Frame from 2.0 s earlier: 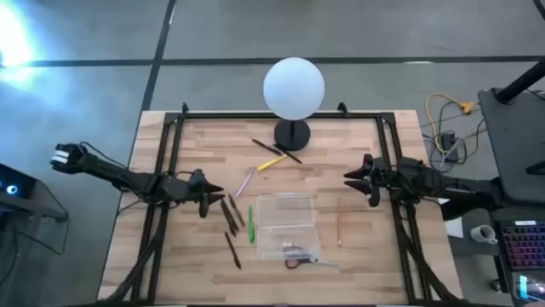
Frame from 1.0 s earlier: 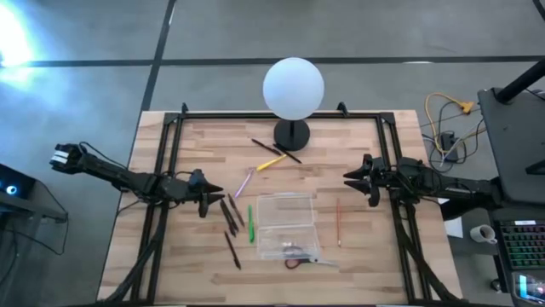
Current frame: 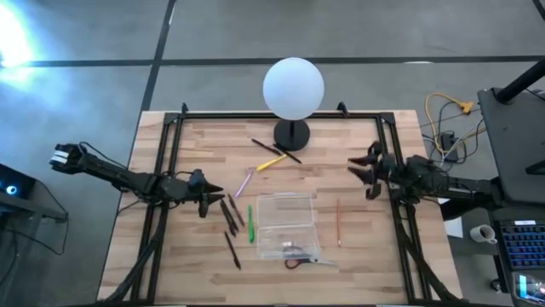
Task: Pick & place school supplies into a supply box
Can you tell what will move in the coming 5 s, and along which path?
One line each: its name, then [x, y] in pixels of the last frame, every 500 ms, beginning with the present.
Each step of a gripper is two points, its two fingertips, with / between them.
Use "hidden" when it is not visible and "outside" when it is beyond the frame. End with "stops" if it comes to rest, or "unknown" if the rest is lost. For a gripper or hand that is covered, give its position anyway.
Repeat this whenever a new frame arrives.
clear plastic supply box: [287, 226] [287, 226] [287, 226] [287, 226] [287, 226] [287, 226] [278, 221] [274, 218] stops
robot's left gripper: [224, 190]/[225, 196] [227, 185]/[227, 184] [228, 185]/[229, 184] [234, 218]/[236, 224] [233, 250]/[233, 257] [229, 247]/[229, 253] stops
robot's right gripper: [347, 166]/[347, 160] [352, 140]/[351, 142] [333, 160]/[333, 161] [345, 214]/[349, 211] [332, 263]/[336, 261] [306, 267]/[311, 267] [307, 249]/[312, 247] [299, 266]/[300, 259] [294, 263]/[296, 257] [294, 263]/[297, 251] [296, 266]/[298, 256]

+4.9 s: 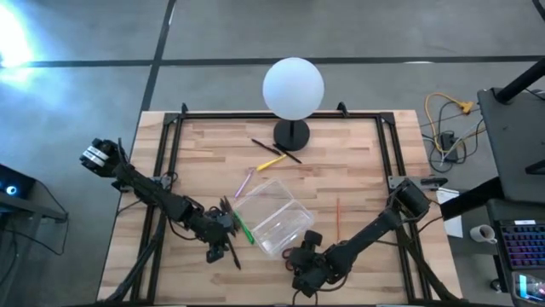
clear plastic supply box: [273, 217] [273, 217] [273, 217] [273, 217] [274, 219] [283, 221] [289, 223] [289, 223] [289, 223] [282, 225] [273, 228]
red-handled scissors: [307, 261] [308, 262] hidden [298, 194] [275, 217] [279, 230] [281, 239] [281, 240] [282, 241] [277, 244] [271, 248]
orange pencil: [339, 222] [339, 222] [339, 222] [339, 222] [339, 222] [339, 222] [339, 222] [339, 222] [339, 222] [329, 220] [317, 218]
robot's left gripper: [228, 243]/[229, 249] [228, 243]/[229, 249] [229, 243]/[230, 249] [231, 242]/[233, 247] [232, 240]/[236, 243] stops
robot's right gripper: [294, 265]/[297, 254] [302, 267]/[303, 263] [330, 249]/[331, 246] [283, 196]/[284, 193] [262, 220]/[262, 217] [266, 236]/[265, 231] [270, 238]/[272, 230] [316, 224]/[323, 216] [337, 237]/[347, 235] [340, 229]/[346, 228] [343, 227]/[343, 227]

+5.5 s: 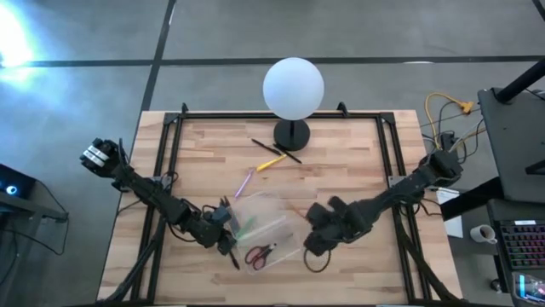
clear plastic supply box: [265, 231] [264, 230] [262, 230] [266, 227] [273, 224] [278, 222] [282, 221] [286, 221] [289, 220] [294, 220] [306, 221]
red-handled scissors: [266, 252] [266, 252] [266, 251] [271, 249] [278, 245] [281, 244] [284, 242] [287, 242] [290, 242] [294, 241] [302, 239]
orange pencil: [305, 217] hidden hidden hidden hidden hidden [290, 227] [291, 227] [294, 227] [297, 228] [307, 228]
robot's left gripper: [233, 236]/[237, 240] [234, 235]/[237, 239] [233, 226]/[237, 230] [238, 220]/[242, 225] [233, 216]/[237, 221] [240, 206]/[244, 211] [244, 207]/[248, 212] [243, 207]/[246, 211] [243, 205]/[247, 209] [261, 213]/[264, 218] [286, 195]/[289, 201]
robot's right gripper: [313, 225]/[313, 225] [285, 226]/[285, 226] [278, 245]/[278, 245] [290, 238]/[290, 237] [299, 234]/[299, 233] [303, 241]/[303, 240] [304, 236]/[305, 233] [313, 233]/[315, 224] [317, 225]/[320, 215] [320, 218]/[324, 209] [337, 209]/[342, 201]

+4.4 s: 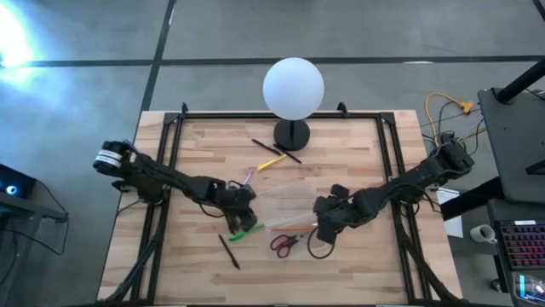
clear plastic supply box: [292, 220] [304, 221] [311, 221] stops
red-handled scissors: [292, 241] [300, 239] [305, 238] stops
orange pencil: [295, 228] [305, 228] [311, 228] stops
yellow pen: [272, 163] [272, 163] [272, 163] [272, 163] [272, 163] [263, 168] [274, 193] [275, 195] [276, 196] [271, 193] [277, 194]
robot's left gripper: [255, 212]/[258, 217] [284, 200]/[287, 206] [265, 168]/[268, 173] [265, 159]/[269, 164] [263, 165]/[265, 169] [258, 170]/[258, 170] [268, 187]/[268, 187] [269, 187]/[270, 197] [267, 195]/[268, 201] [259, 196]/[259, 197] [268, 185]/[268, 185]
robot's right gripper: [319, 219]/[322, 209] [334, 210]/[338, 201] [344, 206]/[350, 198] [341, 207]/[347, 200] [341, 207]/[347, 200] [340, 204]/[346, 197] [339, 200]/[344, 195] [339, 204]/[345, 199] [339, 204]/[345, 199] [340, 204]/[345, 199] [339, 200]/[345, 195]

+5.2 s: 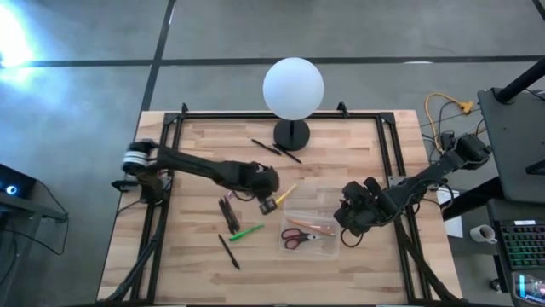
yellow pen: [284, 196] [284, 196] [281, 198] [252, 190] [282, 199] [302, 231] [315, 246] stops
robot's left gripper: [270, 191]/[271, 193] [275, 196]/[280, 206] [264, 204]/[265, 205] [245, 191]/[246, 191] [275, 200]/[276, 202] [304, 228]/[304, 229] [297, 216]/[298, 228] [271, 162]/[271, 171] [271, 149]/[270, 157] [264, 146]/[264, 154] [268, 140]/[268, 148]
robot's right gripper: [340, 199]/[346, 194] [342, 201]/[347, 196] [342, 201]/[347, 196] [342, 197]/[347, 192] [343, 193]/[348, 189] [352, 186]/[356, 181] [352, 191]/[356, 186] [344, 187]/[347, 181] [339, 190]/[343, 185] [327, 172]/[332, 170] [324, 163]/[330, 161]

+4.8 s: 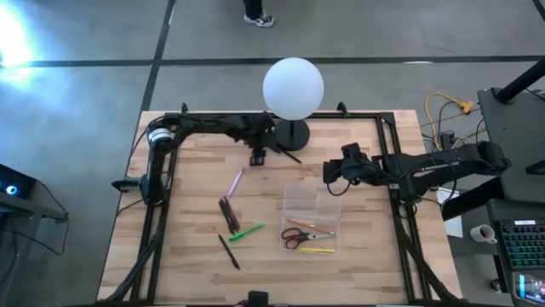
black pen: [267, 147] [267, 147] [265, 150] [263, 154] [265, 158] [284, 182] [307, 213] [310, 226] [307, 230] stops
robot's left gripper: [266, 145]/[266, 152] [269, 139]/[268, 146] [263, 148]/[263, 155] [263, 154]/[263, 155] [260, 157]/[260, 158] [283, 182]/[284, 182] [306, 218]/[306, 219] [309, 227]/[310, 228] [299, 221]/[300, 229] [276, 202]/[279, 210] [242, 195]/[247, 200]
robot's right gripper: [324, 163]/[330, 162] [325, 162]/[330, 160] [326, 162]/[331, 160] [326, 162]/[331, 160] [326, 162]/[331, 160] [328, 157]/[334, 155] [340, 151]/[345, 149] [347, 155]/[353, 152] [344, 159]/[349, 155] [315, 164]/[319, 159] [296, 162]/[300, 158]

